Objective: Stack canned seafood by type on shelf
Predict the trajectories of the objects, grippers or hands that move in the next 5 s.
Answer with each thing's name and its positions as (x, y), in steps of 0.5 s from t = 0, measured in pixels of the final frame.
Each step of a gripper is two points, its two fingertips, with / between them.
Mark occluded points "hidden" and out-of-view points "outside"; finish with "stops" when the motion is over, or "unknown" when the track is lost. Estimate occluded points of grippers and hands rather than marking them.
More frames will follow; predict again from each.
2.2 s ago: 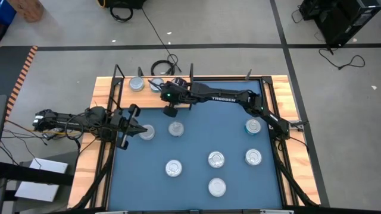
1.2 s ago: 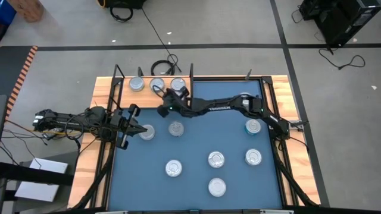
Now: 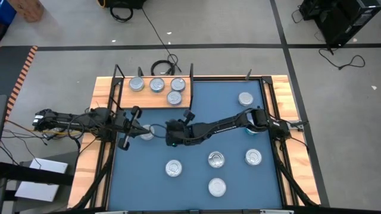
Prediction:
robot's left gripper: (149, 132)/(149, 132) (155, 130)/(155, 130) (160, 130)/(160, 130) (163, 132)/(163, 132) (164, 132)/(164, 132) (164, 133)/(164, 133) (163, 133)/(163, 133) (163, 133)/(163, 133) (163, 135)/(163, 135) stops
robot's right gripper: (175, 121)/(175, 121) (179, 125)/(179, 125) (196, 125)/(196, 125) (204, 127)/(204, 127) (215, 131)/(215, 130) (242, 128)/(243, 126) (248, 132)/(251, 128) (242, 134)/(245, 129) (243, 135)/(246, 130) (219, 150)/(222, 146) (217, 154)/(218, 151)

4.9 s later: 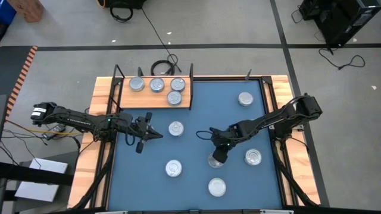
silver pull-tab seafood can: (215, 160) (209, 155) (202, 149) (196, 144) (194, 143) stops
robot's left gripper: (162, 137)/(162, 137) (163, 138)/(163, 138) (165, 135)/(165, 135) (171, 138)/(171, 138) (184, 148)/(182, 152) (190, 146)/(188, 149) (188, 143)/(187, 145) (190, 144)/(190, 144) (194, 142)/(194, 142) stops
robot's right gripper: (218, 153)/(219, 150) (213, 147)/(213, 147) (205, 138)/(205, 138) (200, 137)/(200, 137) (197, 135)/(199, 132) (202, 139)/(204, 133) (202, 140)/(204, 135) (202, 143)/(202, 136) (203, 148)/(203, 138) (199, 149)/(199, 140) (196, 144)/(197, 139)

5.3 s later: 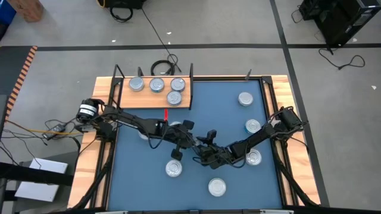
silver pull-tab seafood can: (193, 141) (192, 142) (186, 139) (179, 127) (171, 113) (163, 102) (158, 99) (157, 102) (155, 109) stops
robot's left gripper: (195, 142)/(195, 144) (186, 136)/(185, 143) (175, 136)/(174, 143) (164, 136)/(162, 144) (155, 138)/(152, 145) (154, 133)/(152, 140) (152, 116)/(153, 123) (147, 104)/(153, 115) (150, 103)/(155, 114) (153, 107)/(157, 115) (152, 106)/(155, 112)
robot's right gripper: (196, 144)/(197, 139) (195, 144)/(196, 139) (191, 141)/(191, 136) (184, 136)/(184, 131) (177, 117)/(177, 111) (165, 101)/(164, 97) (163, 99)/(162, 94) (162, 103)/(162, 98) (161, 109)/(160, 103) stops

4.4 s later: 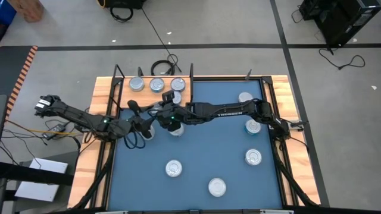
silver pull-tab seafood can: (154, 109) (154, 109) (154, 102) (154, 93) (156, 87) (156, 83) stops
robot's left gripper: (154, 106)/(157, 115) (153, 107)/(155, 113) (150, 101)/(152, 107) (150, 92)/(152, 97) (154, 86)/(156, 91) (157, 81)/(158, 85) (157, 82)/(159, 88) (156, 82)/(158, 89) (156, 81)/(158, 88) (158, 80)/(158, 80) (157, 82)/(157, 82)
robot's right gripper: (161, 110)/(160, 104) (161, 110)/(160, 104) (164, 113)/(162, 104) (175, 124)/(175, 123) (184, 138)/(184, 138) (192, 140)/(192, 140) stops

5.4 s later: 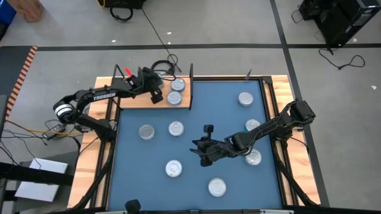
robot's left gripper: (159, 84)/(159, 84) (161, 88)/(161, 88) (153, 78)/(153, 78) (154, 83)/(154, 83) (157, 86)/(157, 86) (157, 84)/(157, 84) (156, 80)/(156, 80) (156, 89)/(156, 89) (162, 107)/(162, 107) (163, 118)/(163, 118) (163, 121)/(163, 121)
robot's right gripper: (193, 142)/(193, 142) (193, 142)/(193, 142) (194, 142)/(194, 142) (194, 142)/(194, 142) (194, 142)/(194, 142) (194, 142)/(194, 142) (192, 136)/(192, 136) (187, 136)/(187, 136) (190, 141)/(190, 141) (219, 133)/(219, 133) (238, 108)/(239, 106)

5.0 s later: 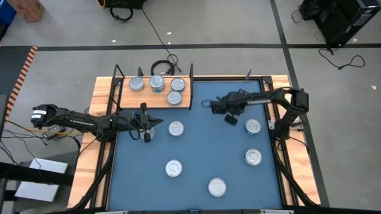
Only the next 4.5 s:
silver-topped seafood can: (245, 99) (245, 99) (247, 98) (244, 100) hidden (228, 94) (225, 96) (216, 109) (207, 121) (202, 128)
robot's left gripper: (163, 121)/(163, 121) (163, 121)/(163, 121) (164, 122)/(164, 122) (164, 122)/(164, 122) (164, 122)/(164, 123) (164, 122)/(164, 123) (164, 122)/(164, 123) (164, 122)/(164, 123) (163, 121)/(163, 123) (168, 128)/(168, 132)
robot's right gripper: (238, 108)/(239, 106) (239, 100)/(242, 96) (243, 103)/(244, 100) (239, 110)/(239, 110) (234, 113)/(235, 112) (228, 98)/(232, 93) (225, 99)/(231, 91) (224, 101)/(227, 98) (209, 119)/(212, 117) (199, 135)/(200, 134)

